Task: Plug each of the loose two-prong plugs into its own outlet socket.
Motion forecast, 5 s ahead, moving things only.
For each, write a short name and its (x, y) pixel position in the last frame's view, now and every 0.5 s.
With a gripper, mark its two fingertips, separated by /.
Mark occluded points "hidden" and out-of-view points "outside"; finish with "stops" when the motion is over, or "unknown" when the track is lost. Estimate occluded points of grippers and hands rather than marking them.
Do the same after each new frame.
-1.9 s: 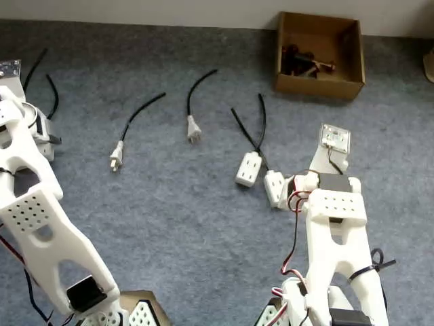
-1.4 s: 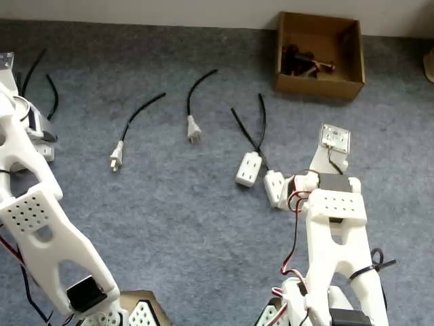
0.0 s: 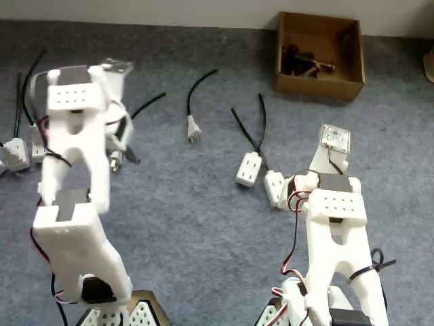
white outlet socket with black cord: (249, 169) (249, 169) (249, 169) (249, 169) (249, 169) (249, 169) (247, 169) (245, 168) (245, 168) (236, 163) (222, 159)
left gripper: (139, 162)/(112, 158) (184, 187)/(160, 177) (223, 199)/(202, 186) (258, 204)/(240, 190) (276, 196)/(255, 181) (264, 183)/(241, 169) (260, 183)/(239, 169) (254, 181)/(236, 169) (250, 181)/(235, 170) (238, 176)/(224, 165) (222, 173)/(209, 162)
right gripper: (288, 210)/(298, 212) (290, 210)/(301, 212) (299, 211)/(310, 214) (311, 213)/(321, 217) (321, 213)/(331, 218) (319, 215)/(329, 219) stops

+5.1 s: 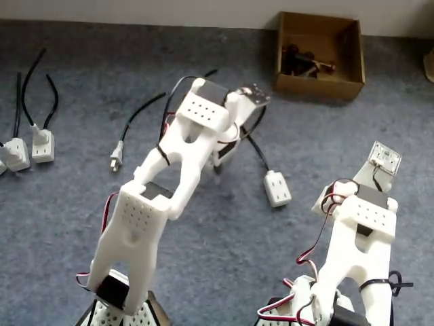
white outlet socket with black cord: (219, 158) (202, 169) (209, 176) (214, 176) stops
left gripper: (219, 173)/(206, 162) (202, 183)/(190, 171) (210, 189)/(198, 176) (217, 187)/(205, 175) (217, 185)/(202, 171) (211, 175)/(195, 163) (194, 164)/(179, 155) (138, 151)/(128, 148) (113, 158)/(104, 155) (106, 163)/(97, 161) (102, 164)/(93, 163)
right gripper: (315, 214)/(325, 219) (313, 217)/(323, 222) (313, 217)/(323, 222) (313, 217)/(323, 222) (313, 217)/(323, 222) (313, 217)/(323, 222) (312, 217)/(323, 222) (305, 215)/(315, 219) (284, 207)/(295, 208) (251, 188)/(262, 186) (221, 167)/(232, 163)

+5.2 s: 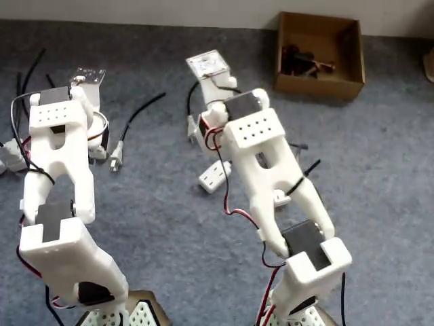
left gripper: (100, 163)/(92, 162) (93, 164)/(83, 164) (90, 164)/(81, 165) (90, 164)/(81, 165) (90, 164)/(81, 165) (90, 164)/(81, 165) (90, 164)/(81, 165) (90, 164)/(81, 165) (91, 166)/(81, 166) stops
right gripper: (210, 158)/(220, 153) (173, 153)/(184, 147) (167, 144)/(179, 137) (171, 144)/(185, 137) (174, 142)/(190, 135) (179, 141)/(196, 134) (181, 139)/(198, 133) (182, 138)/(200, 132) (182, 138)/(201, 132) (183, 139)/(201, 134) (177, 141)/(196, 135)

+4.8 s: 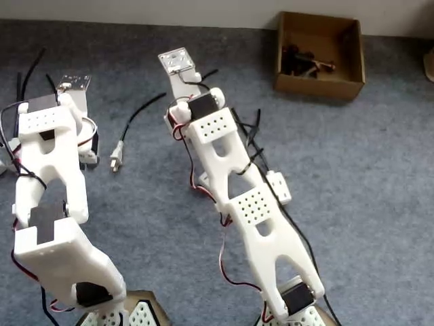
right gripper: (183, 138)/(201, 132) (179, 137)/(197, 130) (194, 123)/(213, 118) (218, 120)/(237, 117) (214, 126)/(233, 122) (204, 127)/(222, 122) (194, 129)/(212, 122) (189, 130)/(207, 123) (192, 129)/(210, 122) (199, 122)/(218, 115) (179, 130)/(197, 123)

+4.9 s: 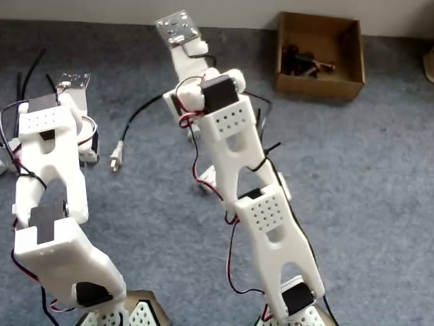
white two-prong plug with black cord: (193, 128) (193, 128) (193, 128) (193, 128) (192, 128) (192, 129) (191, 130) (189, 133) (184, 142) (165, 125) (170, 142)
right gripper: (182, 127)/(201, 120) (163, 144)/(180, 134) (171, 141)/(188, 132) (179, 139)/(197, 130) (181, 140)/(199, 132) (182, 143)/(199, 135) (182, 145)/(199, 138) (185, 153)/(197, 148) (181, 164)/(192, 158) (163, 149)/(174, 143) (168, 163)/(179, 157)

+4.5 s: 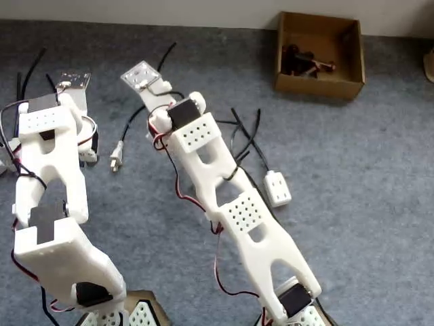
white two-prong plug with black cord: (165, 125) (170, 142) (174, 158) (176, 166) (176, 168) (180, 178) (183, 193) (179, 205) (180, 210) stops
right gripper: (163, 149)/(174, 143) (168, 163)/(179, 157) (173, 178)/(184, 172) (174, 186)/(186, 181) (174, 192)/(186, 187) (179, 203)/(190, 197) (183, 217)/(194, 211) (181, 228)/(192, 222) stops

